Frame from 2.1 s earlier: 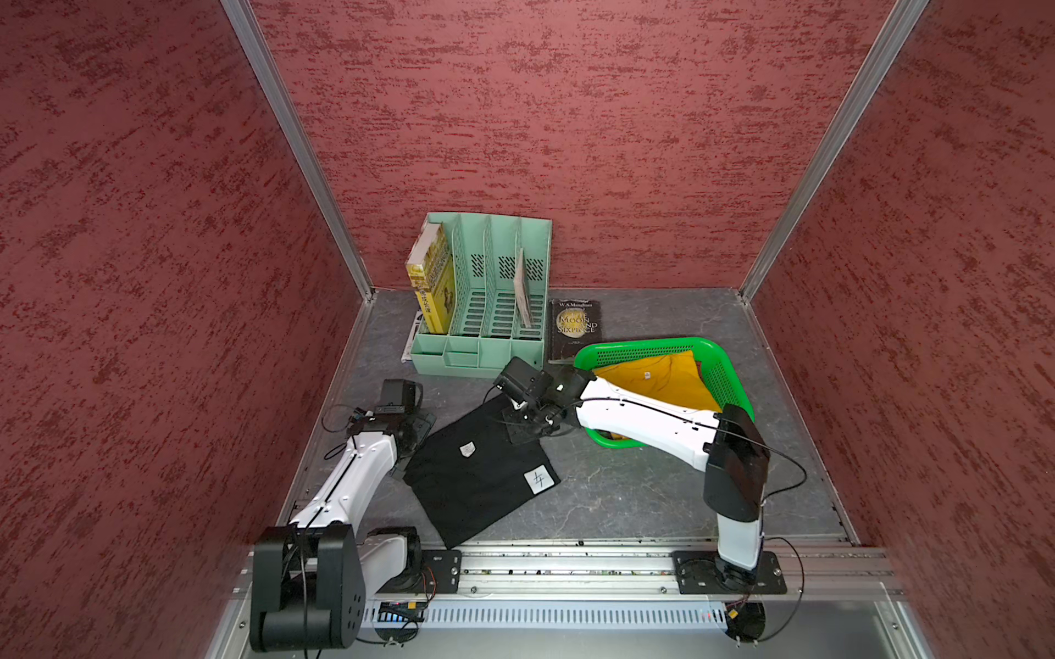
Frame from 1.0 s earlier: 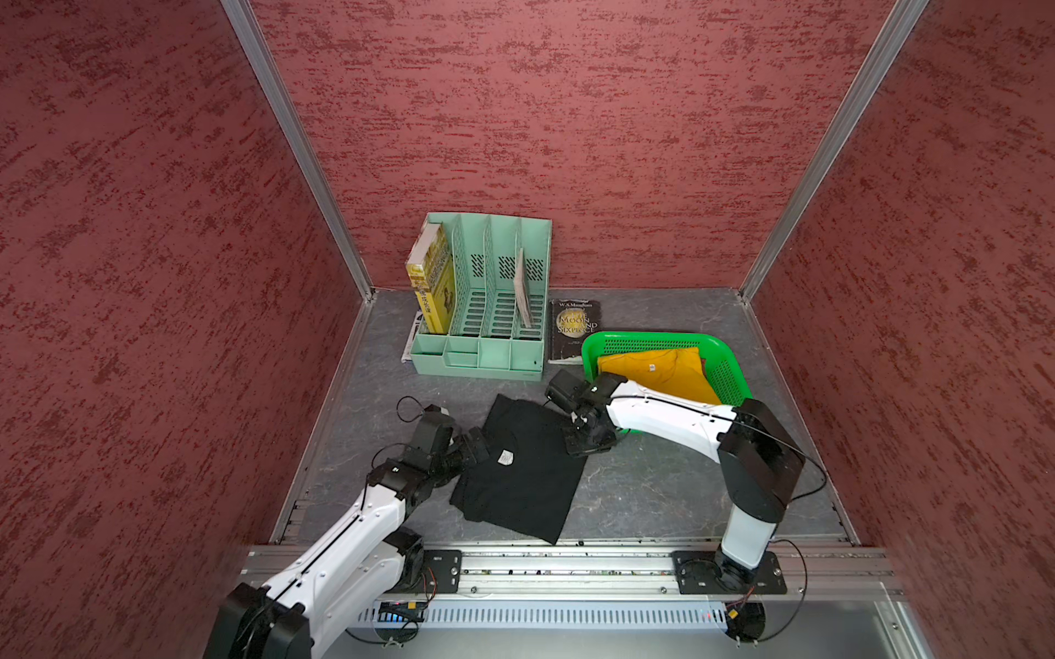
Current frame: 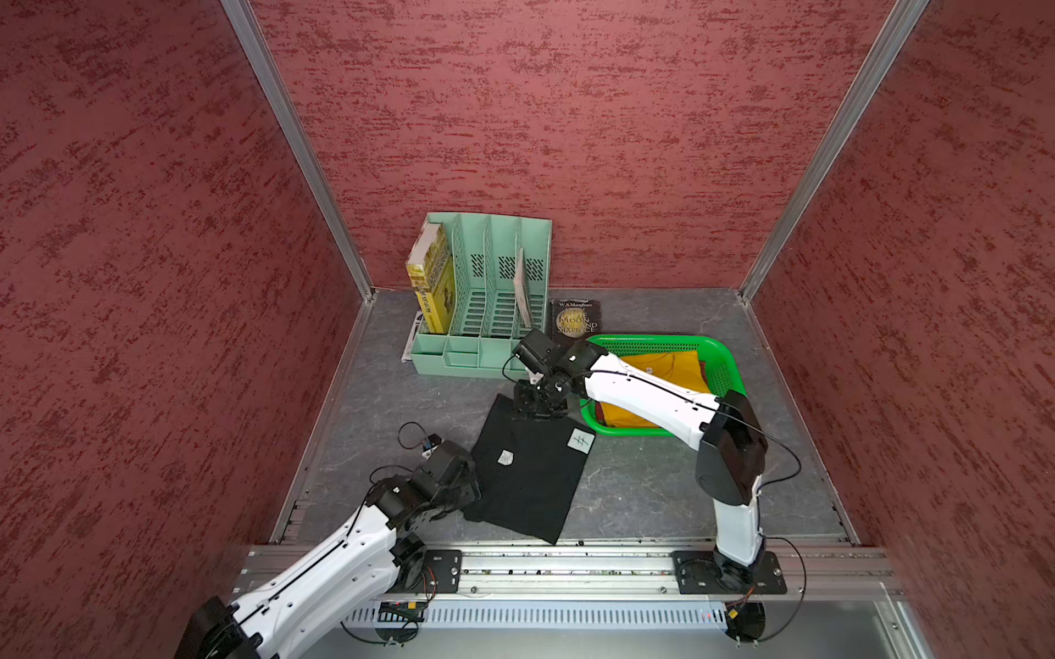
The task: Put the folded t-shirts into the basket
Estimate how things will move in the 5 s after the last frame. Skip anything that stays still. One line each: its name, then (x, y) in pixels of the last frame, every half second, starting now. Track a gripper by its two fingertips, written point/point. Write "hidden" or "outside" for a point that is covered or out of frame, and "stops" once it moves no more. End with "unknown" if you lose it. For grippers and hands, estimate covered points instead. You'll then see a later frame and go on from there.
black folded t-shirt: (529, 466) (538, 472) (546, 476) (546, 475) (546, 474) (551, 474) (590, 468) (656, 452) (668, 420) (669, 413) (666, 399)
robot's left gripper: (452, 497)/(480, 484) (492, 500)/(495, 500) (509, 503)/(512, 503) (511, 498)/(514, 499) (513, 499)/(516, 500) (537, 467)/(540, 469) (567, 478)/(569, 482) (605, 439)/(607, 443) (629, 390)/(630, 393) (619, 367)/(621, 370) (617, 363)/(618, 366)
robot's right gripper: (512, 416)/(533, 418) (493, 412)/(522, 415) (490, 425)/(518, 424) (499, 426)/(515, 425) (503, 427)/(505, 427) (515, 383)/(518, 384) (610, 388)/(613, 390) (722, 402)/(725, 405) (721, 381)/(723, 384) (703, 364)/(705, 366) (699, 359)/(700, 361)

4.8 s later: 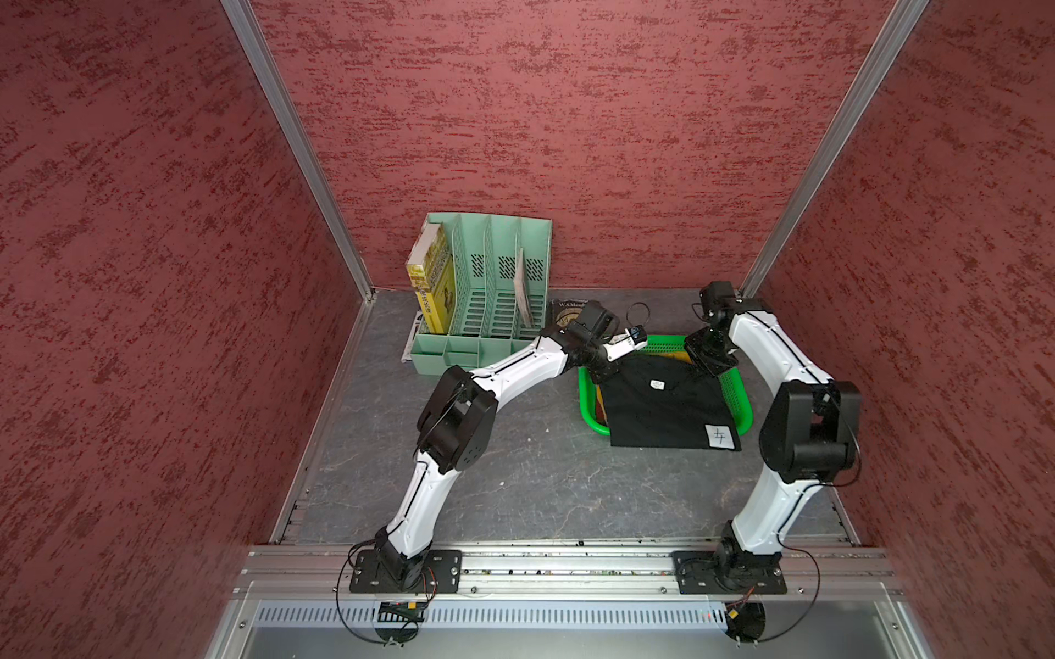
black folded t-shirt: (668, 404) (663, 392) (661, 389) (661, 389) (661, 389) (656, 393) (640, 406) (620, 416) (608, 421) (598, 425) (598, 425)
green plastic basket: (664, 386) (664, 386) (664, 386) (664, 386) (664, 386) (658, 390) (642, 403) (624, 414) (611, 419) (600, 423) (600, 423)
yellow folded t-shirt: (659, 389) (659, 389) (659, 389) (659, 389) (659, 389) (659, 389) hidden hidden hidden (595, 425) (595, 425)
robot's left gripper: (617, 363)/(619, 365) (613, 357)/(615, 360) (609, 334)/(621, 357) (637, 357)/(649, 374) (629, 408)/(638, 420) (618, 407)/(628, 419) (581, 425)/(593, 438) (536, 445)/(552, 456) (451, 400)/(495, 406) (407, 393)/(449, 388) (423, 377)/(461, 380)
robot's right gripper: (699, 366)/(701, 367) (694, 359)/(696, 361) (700, 346)/(707, 356) (699, 396)/(708, 403) (703, 424)/(705, 425) (711, 424)/(714, 427) (708, 439)/(715, 444) (687, 412)/(705, 426) (707, 392)/(746, 414) (686, 401)/(725, 406) (671, 369)/(707, 368)

